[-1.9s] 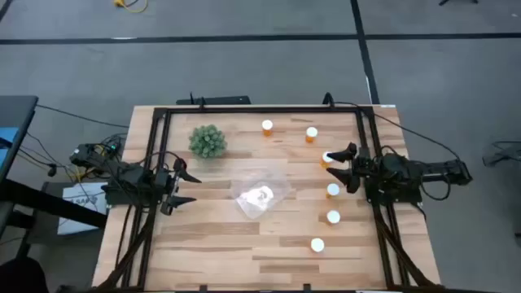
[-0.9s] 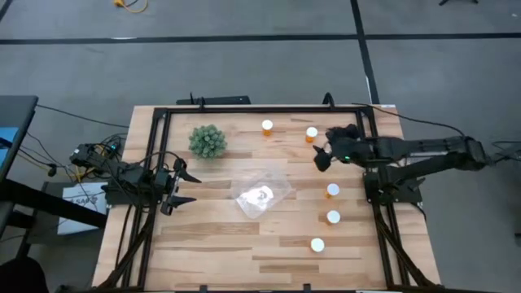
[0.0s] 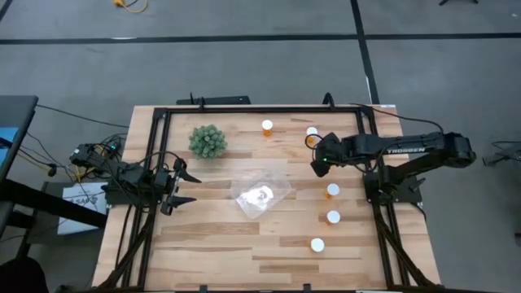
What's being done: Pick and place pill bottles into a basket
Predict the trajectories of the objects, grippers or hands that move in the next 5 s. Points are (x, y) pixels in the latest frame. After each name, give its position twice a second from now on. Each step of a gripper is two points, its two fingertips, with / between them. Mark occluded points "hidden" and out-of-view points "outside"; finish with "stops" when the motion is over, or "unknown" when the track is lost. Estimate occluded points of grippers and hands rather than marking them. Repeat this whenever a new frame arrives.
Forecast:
orange pill bottle with white cap: hidden hidden hidden hidden hidden (291, 155) (284, 163) (273, 174) (271, 177) stops
robot's right gripper: (320, 161)/(333, 153) (321, 162)/(334, 154) (319, 161)/(332, 153) (321, 161)/(331, 155) (321, 162)/(329, 156) (299, 160)/(306, 155) (279, 162)/(283, 154) (271, 178)/(274, 169) (271, 181)/(273, 171) (268, 179)/(271, 168) (263, 172)/(266, 159)

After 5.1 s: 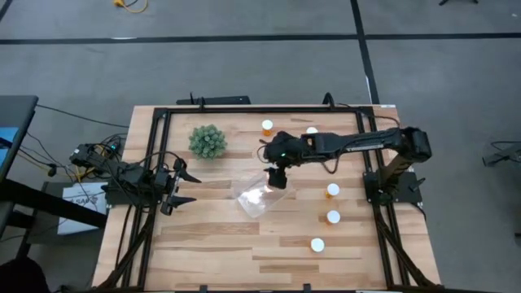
orange pill bottle with white cap: (311, 135) (311, 135) hidden hidden (310, 135) (310, 135) (303, 133) (280, 133) (266, 160) (273, 177) (279, 182)
robot's right gripper: (265, 168)/(268, 155) (306, 138)/(315, 130) (310, 132)/(322, 128) (307, 132)/(323, 125) (302, 140)/(317, 132) (304, 138)/(313, 133) (301, 137)/(308, 132) (278, 139)/(283, 131) (268, 166)/(270, 156) (279, 189)/(281, 179) (279, 187)/(282, 178)

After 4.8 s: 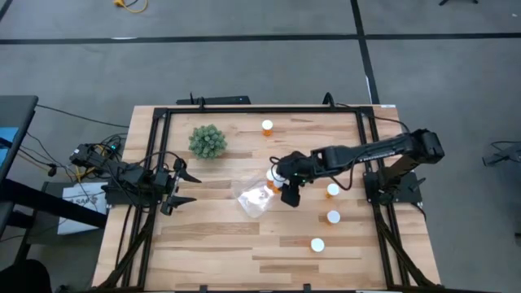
clear plastic basket: (262, 193) (263, 191) (263, 195) (265, 203) (268, 202) (268, 202) (270, 201) (275, 200) stops
robot's right gripper: (279, 189)/(281, 179) (282, 182)/(286, 174) (282, 187)/(285, 178) (283, 194)/(284, 184) (279, 182)/(280, 172) (284, 193)/(284, 183) (283, 196)/(283, 186) (280, 190)/(281, 179) (272, 185)/(273, 171) (263, 145)/(269, 134) (265, 127)/(274, 120)

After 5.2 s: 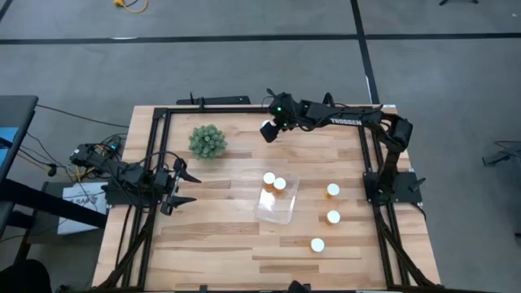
robot's right gripper: (264, 128)/(273, 121) (264, 132)/(273, 124) (259, 128)/(270, 117) (259, 126)/(271, 115) (258, 131)/(269, 120) (260, 130)/(268, 122) (261, 130)/(268, 122) (260, 133)/(269, 123) (259, 133)/(269, 120) (254, 137)/(262, 125) (256, 136)/(262, 127)

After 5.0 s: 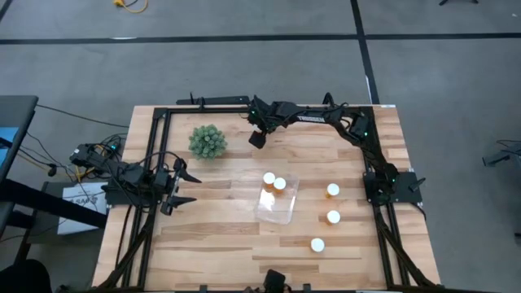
orange pill bottle with white cap: (260, 130) (261, 130) hidden (269, 140) (272, 169) (271, 183) (270, 188) (269, 193) stops
robot's right gripper: (256, 136)/(262, 127) (259, 134)/(264, 127) (263, 133)/(267, 127) (267, 143)/(268, 135) (274, 175)/(274, 165) (270, 191)/(270, 182) (270, 196)/(270, 186) (265, 194)/(266, 185) (270, 205)/(269, 196) (267, 200)/(267, 190) (264, 201)/(262, 188)

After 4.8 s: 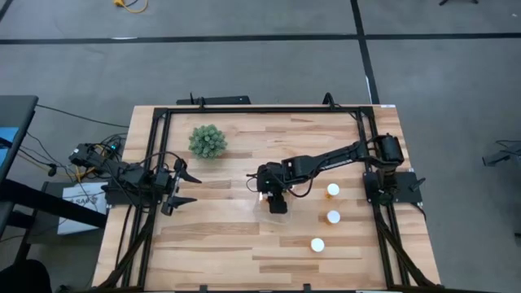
orange pill bottle with white cap: (332, 191) (332, 191) (332, 191) hidden hidden hidden hidden (326, 198) (324, 200) (321, 201) (318, 203)
robot's right gripper: (267, 201)/(266, 190) (260, 197)/(258, 183) (282, 192)/(279, 177) (312, 188)/(314, 173) (328, 185)/(333, 171) (328, 185)/(333, 171) (328, 192)/(332, 178) (335, 203)/(335, 188) (331, 206)/(330, 191) (327, 209)/(325, 194) (324, 207)/(323, 197)

